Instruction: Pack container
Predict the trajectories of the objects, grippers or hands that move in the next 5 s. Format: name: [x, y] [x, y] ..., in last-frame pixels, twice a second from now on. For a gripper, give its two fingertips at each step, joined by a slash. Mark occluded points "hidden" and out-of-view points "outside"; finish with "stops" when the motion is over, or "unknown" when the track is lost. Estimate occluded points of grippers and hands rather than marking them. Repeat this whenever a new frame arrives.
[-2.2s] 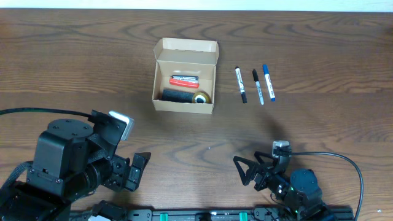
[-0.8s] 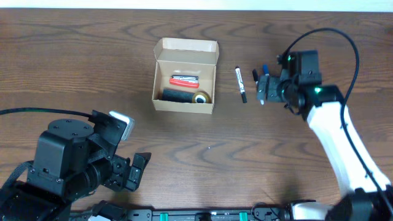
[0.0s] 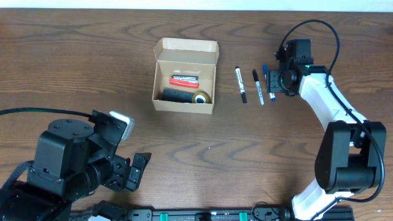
blue-capped white marker: [268, 82] [268, 82] [268, 82] [268, 82] [268, 82] [261, 68] [225, 48] [194, 59] [185, 77] stops
robot's right gripper: [269, 83]/[287, 82] [267, 82]/[284, 81] [264, 87]/[278, 85] [267, 87]/[274, 86] [269, 86]/[272, 86] [267, 65]/[270, 65] [221, 48]/[223, 46] [192, 67]/[193, 65] [191, 80]/[192, 78] [192, 80]/[192, 77] [190, 76]/[190, 73]

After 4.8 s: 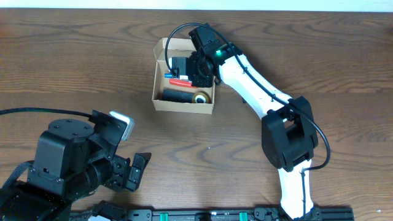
black-capped white marker: [241, 85] [241, 85] [241, 85] [241, 85] [241, 85] [241, 85] [241, 85] [240, 67] [240, 49] [233, 41] [200, 69]
robot's right gripper: [191, 77]/[191, 75] [190, 80]/[190, 67] [195, 65]/[201, 51] [239, 55]/[254, 46] [235, 73]/[249, 68] [233, 78]/[246, 74] [235, 79]/[246, 75] [239, 79]/[243, 78] [241, 75]/[243, 74] [218, 23]/[220, 22] [178, 69]/[178, 66]

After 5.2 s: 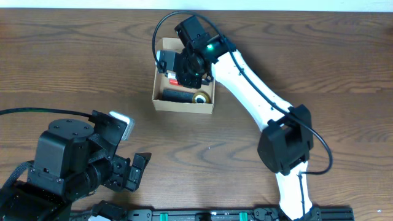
black-capped white marker: [187, 80] [184, 87] [182, 91] stops
black-capped grey marker: hidden hidden [258, 87] [258, 87] [258, 87] [258, 87] [258, 87] [257, 86] [255, 86] [251, 67] [215, 52]
robot's right gripper: [179, 80]/[179, 77] [180, 89]/[180, 87] [177, 93]/[179, 79] [196, 62]/[203, 48] [258, 57]/[270, 51] [258, 78]/[270, 77] [252, 85]/[265, 83] [251, 87]/[263, 86] [255, 86]/[256, 86] [251, 71]/[252, 71] [209, 40]/[209, 40]

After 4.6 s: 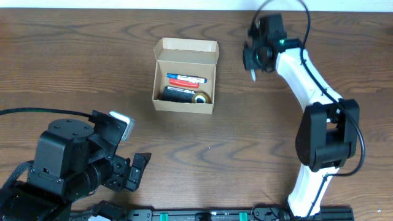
black-capped grey marker: [250, 62] [206, 49] [183, 77] [189, 88] stops
robot's left gripper: [114, 138]/[149, 155] [114, 138]/[149, 155] [114, 138]/[149, 155] [114, 138]/[149, 155] [114, 138]/[149, 155] [117, 139]/[152, 155] [118, 137]/[153, 153] [112, 117]/[150, 128] [115, 76]/[147, 77] [126, 65]/[137, 62] [141, 51]/[142, 51]
robot's right gripper: [249, 57]/[250, 57] [196, 50]/[197, 49] [184, 79]/[185, 78] [185, 91]/[186, 83] [181, 85]/[185, 76] [202, 57]/[202, 57] [227, 63]/[227, 63] [228, 79]/[228, 79] [233, 72]/[233, 72] [231, 63]/[231, 63] [224, 69]/[224, 69]

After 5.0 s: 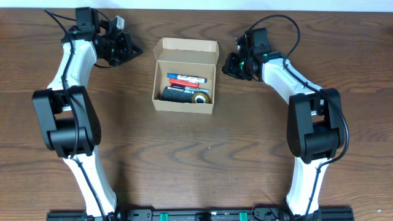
cardboard box with hinged lid: [185, 76] [185, 74] [184, 70] [179, 63] [178, 66] [179, 75] [181, 84] [181, 87] stops
robot's left gripper: [141, 51]/[142, 51] [156, 57]/[156, 57] [161, 56]/[161, 55] [154, 40]/[154, 39] [155, 29]/[155, 29] [154, 20]/[154, 20] [156, 50]/[156, 50] [147, 57]/[148, 57] [139, 71]/[139, 71] [152, 91]/[152, 91] [153, 103]/[154, 103]
robot's right gripper: [224, 69]/[224, 69] [218, 66]/[218, 66] [210, 48]/[210, 48] [204, 43]/[204, 43] [204, 35]/[204, 35] [201, 37]/[201, 37] [200, 51]/[200, 51] [201, 50]/[201, 50] [207, 60]/[207, 60] [209, 85]/[209, 85] [211, 97]/[211, 97]

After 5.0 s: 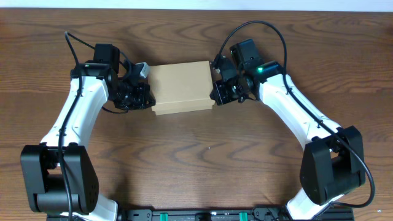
robot's left gripper: [153, 103]/[154, 103] [153, 103]/[154, 103] [137, 87]/[138, 87] [155, 95]/[156, 95] [157, 100]/[157, 100] [151, 98]/[151, 98] [136, 132]/[137, 132] [130, 151]/[153, 158] [127, 154]/[157, 159] [112, 135]/[144, 145] [119, 138]/[148, 147]
robot's right gripper: [211, 97]/[211, 97] [212, 98]/[212, 98] [219, 74]/[219, 74] [224, 74]/[224, 74] [228, 74]/[228, 74] [231, 79]/[231, 79] [244, 107]/[244, 107] [239, 156]/[262, 148] [238, 160]/[267, 153] stops

